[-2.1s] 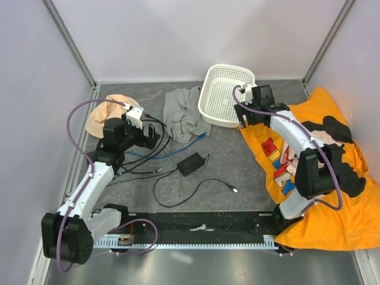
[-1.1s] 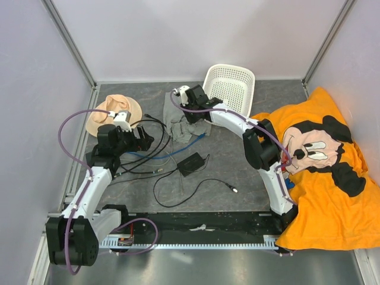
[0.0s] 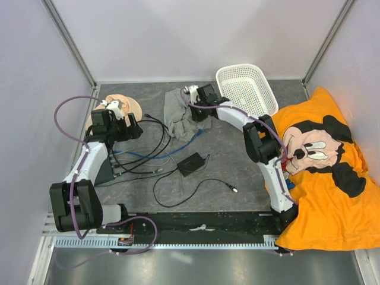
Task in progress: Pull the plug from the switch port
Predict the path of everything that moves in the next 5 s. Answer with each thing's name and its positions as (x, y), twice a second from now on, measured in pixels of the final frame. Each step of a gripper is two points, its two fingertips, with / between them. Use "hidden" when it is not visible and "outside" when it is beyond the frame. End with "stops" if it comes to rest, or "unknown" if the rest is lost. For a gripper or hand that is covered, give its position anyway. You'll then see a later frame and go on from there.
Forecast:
black network switch: (102, 166) (102, 166) (101, 166) (101, 166) (100, 166) (100, 166) (100, 166) (100, 166) (106, 163) stops
coiled black cable: (141, 146) (141, 146) (141, 146) (141, 146) (141, 146) (141, 146) (141, 146) (141, 146) (147, 145) (149, 145) (150, 145)
robot's left gripper: (126, 133)/(141, 130) (112, 133)/(129, 130) (91, 135)/(110, 131) (77, 160)/(96, 154) (90, 165)/(105, 158) (101, 158)/(115, 155) (85, 158)/(101, 154) (88, 166)/(104, 161) (109, 155)/(125, 158) (117, 153)/(133, 156) (90, 163)/(107, 159)
robot's right gripper: (193, 120)/(193, 120) (197, 103)/(202, 101) (197, 152)/(201, 139) (194, 157)/(198, 143) (194, 155)/(199, 141) (193, 154)/(198, 140) (193, 153)/(199, 140) (193, 153)/(199, 139) (194, 152)/(200, 138) (196, 149)/(203, 135) (194, 147)/(201, 134)

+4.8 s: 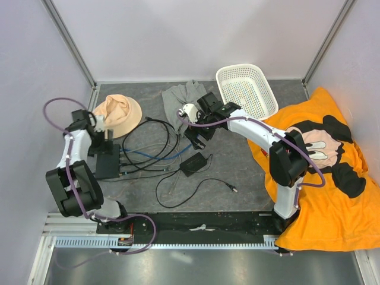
grey cloth: (185, 108) (185, 108) (190, 105) (196, 102) stops
black network switch: (107, 162) (109, 161) (134, 157) (160, 154) (164, 155) stops
black power adapter: (194, 164) (194, 164) (207, 169) (225, 175) (229, 178) stops
small black power plug: (94, 173) (95, 172) (119, 167) (145, 164) (150, 166) stops
coiled black cable: (150, 145) (151, 144) (174, 144) (199, 145) (203, 145) stops
blue ethernet cable: (164, 153) (165, 153) (188, 150) (212, 146) (216, 145) stops
grey ethernet cable: (158, 159) (159, 158) (180, 157) (203, 157) (207, 157) stops
robot's left gripper: (96, 155)/(113, 154) (98, 165)/(113, 160) (121, 156)/(135, 153) (154, 157)/(166, 151) (139, 152)/(152, 148) (133, 155)/(144, 152) (138, 158)/(146, 156) (144, 160)/(149, 159) (145, 165)/(149, 164) stops
robot's right gripper: (195, 148)/(202, 134) (194, 147)/(201, 134) (200, 150)/(207, 136) (203, 143)/(210, 129) (182, 131)/(188, 122) (168, 151)/(168, 151) (164, 162)/(164, 162) stops

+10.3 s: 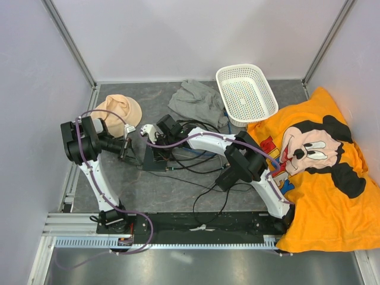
black network switch: (156, 154) (149, 155) (147, 156) (164, 159) stops
small black power plug: (140, 164) (134, 165) (132, 166) (150, 171) (153, 172) (151, 172) stops
robot's left gripper: (140, 164)/(140, 164) (132, 163)/(132, 163) (133, 166)/(133, 166) (150, 170)/(150, 170) (154, 170)/(154, 170) (151, 173)/(151, 173) (143, 174)/(146, 172) (137, 157)/(142, 164) (148, 162)/(150, 170) (149, 166)/(150, 173) (150, 169)/(151, 175)
robot's right gripper: (157, 161)/(157, 161) (164, 164)/(164, 164) (167, 165)/(167, 165) (163, 159)/(163, 159) (165, 161)/(165, 161) (164, 163)/(164, 163) (162, 164)/(162, 164) stops

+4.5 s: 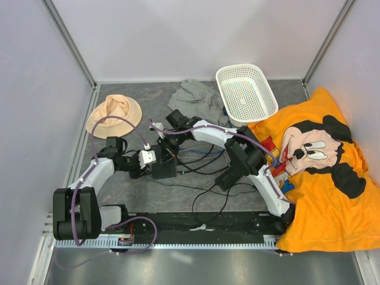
small black power plug: (150, 173) (150, 173) (149, 174) (149, 175) (148, 175) (143, 175) (127, 167) (150, 148) (212, 135) (233, 136) (238, 138)
robot's left gripper: (149, 166)/(150, 173) (150, 169)/(151, 175) (152, 173)/(152, 174) (151, 173)/(151, 174) (150, 175)/(150, 175) (146, 176)/(146, 177) (135, 162)/(135, 162) (144, 142)/(144, 142) (215, 139)/(215, 139) (250, 135)/(250, 136) (228, 123)/(234, 132)
robot's right gripper: (162, 166)/(162, 166) (162, 166)/(162, 166) (163, 166)/(163, 166) (163, 166)/(163, 166) (163, 168)/(163, 168) (164, 169)/(164, 169) (163, 167)/(163, 167) (185, 140)/(190, 136) (243, 75)/(256, 72) (263, 73)/(280, 72) (255, 76)/(273, 75)

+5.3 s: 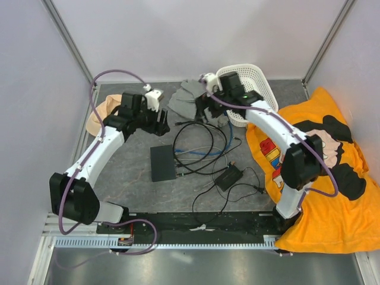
coiled black cable: (200, 148) (200, 148) (200, 147) (199, 147) (199, 147) (199, 147) (199, 148) (200, 148) (201, 146) (204, 140) (205, 138)
robot's left gripper: (158, 124)/(170, 130) (152, 153)/(162, 152) (150, 155)/(159, 154) (150, 155)/(159, 154) (149, 154)/(159, 153) (150, 154)/(159, 153) (149, 154)/(159, 153) (149, 153)/(159, 152) (150, 153)/(159, 152) (150, 154)/(160, 153) (157, 155)/(159, 155)
robot's right gripper: (196, 119)/(208, 110) (171, 146)/(180, 139) (168, 141)/(177, 137) (175, 138)/(175, 138) (181, 142)/(185, 139) (185, 165)/(187, 159) (182, 168)/(183, 163) (182, 165)/(183, 161) (186, 159)/(186, 159) (209, 133)/(209, 133) (200, 131)/(206, 125)

